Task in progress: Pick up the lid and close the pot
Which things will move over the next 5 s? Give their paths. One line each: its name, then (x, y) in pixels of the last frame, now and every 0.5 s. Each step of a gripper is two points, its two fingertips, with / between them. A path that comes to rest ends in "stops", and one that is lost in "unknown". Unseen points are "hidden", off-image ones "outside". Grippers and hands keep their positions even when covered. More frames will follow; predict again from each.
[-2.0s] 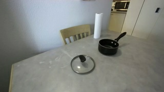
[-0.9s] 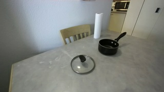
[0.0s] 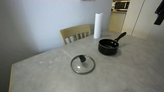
gripper: (157, 24)/outside (127, 30)/(131, 35) (116, 35)/(116, 42) (105, 32)/(99, 37) (96, 34)/(88, 38) (95, 34)/(86, 38) (86, 41)/(75, 46) (89, 45)/(79, 51) (87, 46)/(77, 52) (89, 55)/(80, 61) (86, 55)/(76, 61)

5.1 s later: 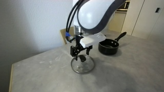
glass lid with black knob: (83, 64) (83, 64) (83, 64) (82, 65) (81, 65) (83, 57) (90, 48) (96, 46) (103, 44) (109, 42) (110, 41)
gripper: (87, 55)/(77, 60) (89, 56)/(79, 61) (86, 59)/(80, 62) (85, 60)/(80, 62) (84, 60)/(80, 63) (85, 51)/(82, 54) (93, 42)/(89, 45) (103, 39)/(99, 41) (109, 37)/(105, 39) (112, 39)/(108, 40) (114, 37)/(110, 39)

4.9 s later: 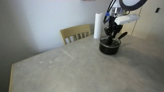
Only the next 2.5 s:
gripper: (113, 38)/(110, 39) (113, 37)/(110, 38) (113, 38)/(109, 39) (113, 40)/(109, 41) (114, 37)/(105, 40) (119, 22)/(107, 27)

